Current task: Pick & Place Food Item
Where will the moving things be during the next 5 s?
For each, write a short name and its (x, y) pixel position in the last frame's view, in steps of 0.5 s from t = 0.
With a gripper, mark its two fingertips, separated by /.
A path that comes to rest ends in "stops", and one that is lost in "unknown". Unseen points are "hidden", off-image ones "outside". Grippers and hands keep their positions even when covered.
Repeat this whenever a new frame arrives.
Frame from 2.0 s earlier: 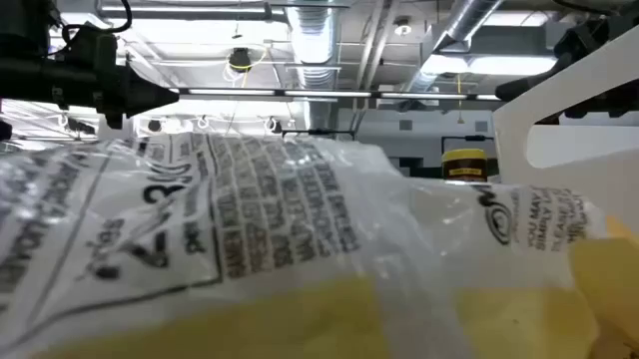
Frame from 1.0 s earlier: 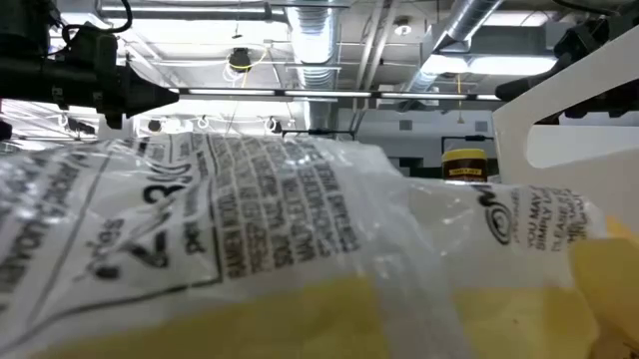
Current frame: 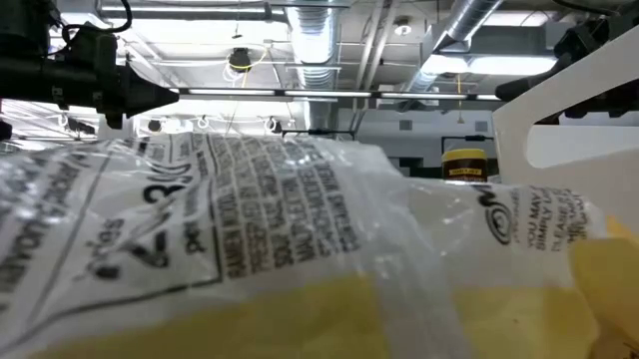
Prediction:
robot's left gripper: (178, 98)/(178, 98) (178, 99)/(178, 99) (178, 98)/(178, 98) (178, 98)/(178, 98) (178, 98)/(178, 98) (178, 99)/(178, 99) (178, 99)/(178, 99) (178, 88)/(178, 88) (165, 35)/(165, 35) stops
robot's right gripper: (494, 95)/(494, 95) (494, 95)/(494, 95) (494, 95)/(494, 95) (494, 95)/(494, 95) (494, 95)/(494, 95) (494, 95)/(494, 95) (494, 95)/(494, 95) (496, 64)/(496, 64) (507, 15)/(507, 15) (484, 38)/(484, 38) (479, 66)/(479, 66)

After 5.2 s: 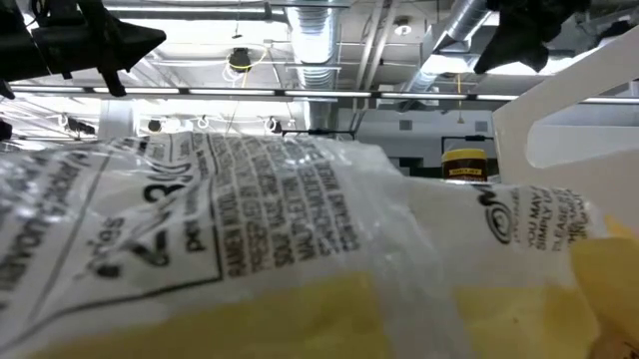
robot's left gripper: (166, 36)/(166, 36) (171, 44)/(171, 44) (176, 47)/(176, 47) stops
robot's right gripper: (476, 73)/(476, 73) (483, 106)/(483, 106) (485, 114)/(485, 116) (469, 105)/(473, 121) (466, 108)/(473, 126) (467, 128)/(474, 142) (459, 170)/(468, 174) (450, 173)/(460, 177) (450, 185)/(460, 187) stops

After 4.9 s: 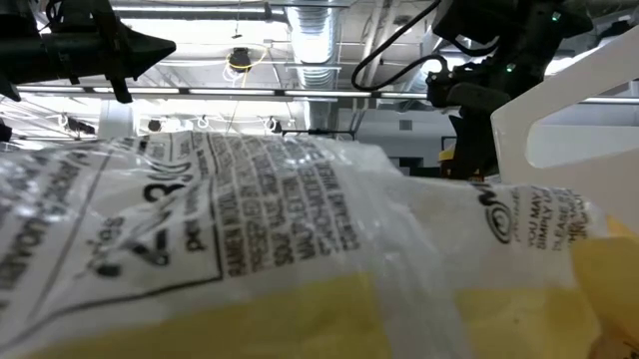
brown spice jar with yellow lid: (462, 189) (461, 189) (459, 183) (416, 91) (406, 71) (424, 104) (434, 135) (415, 155) (402, 174) hidden hidden
robot's right gripper: (451, 186)/(460, 187) (451, 185)/(459, 187) (448, 178)/(454, 179) (409, 62)/(409, 77) (387, 39)/(390, 51) (412, 99)/(421, 102) (432, 133)/(442, 134) (399, 139)/(409, 143) (381, 171)/(390, 173) (378, 187)/(386, 189) (377, 187)/(388, 189)

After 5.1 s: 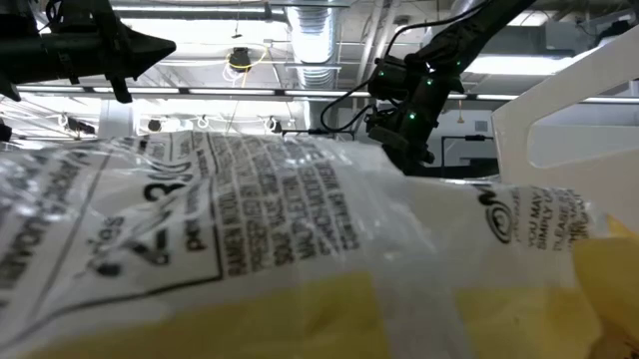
robot's right gripper: (377, 187)/(388, 189) (378, 185)/(389, 187) (379, 184)/(389, 185) (377, 183)/(388, 185) (378, 183)/(391, 184) (384, 126)/(397, 132) (440, 84)/(454, 98) (486, 78)/(503, 97) (525, 87)/(545, 103) (574, 129)/(600, 134) (575, 130)/(602, 136)

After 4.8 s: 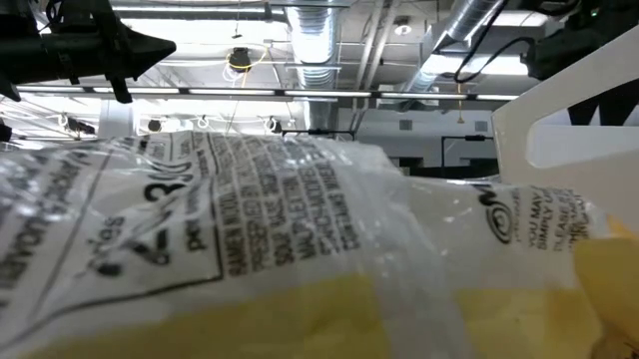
robot's right gripper: (578, 131)/(605, 137) (577, 134)/(604, 139) (587, 145)/(614, 145) (582, 146)/(609, 147) (578, 147)/(605, 149) (579, 147)/(605, 149) (586, 165)/(607, 162) (608, 175)/(622, 172) (619, 185)/(625, 182) stops

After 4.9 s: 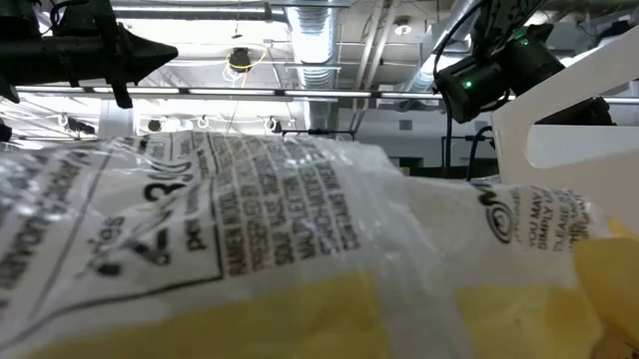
brown spice jar with yellow lid: hidden hidden hidden (456, 73) (453, 94) (449, 140) (445, 176) (440, 183) (443, 181) (441, 180) (433, 180)
white-labelled spice jar with tan cap: hidden hidden hidden (456, 73) (453, 94) (449, 140) (445, 176) (440, 183) (443, 181) (441, 180) (433, 180)
robot's right gripper: (622, 186)/(625, 184) (616, 183)/(619, 181) (548, 125)/(553, 136) (469, 63)/(480, 80) (449, 79)/(466, 90) (442, 132)/(458, 137) (444, 177)/(455, 179) (427, 175)/(437, 178) (438, 173)/(447, 175) (435, 176)/(446, 177) (425, 175)/(441, 178)

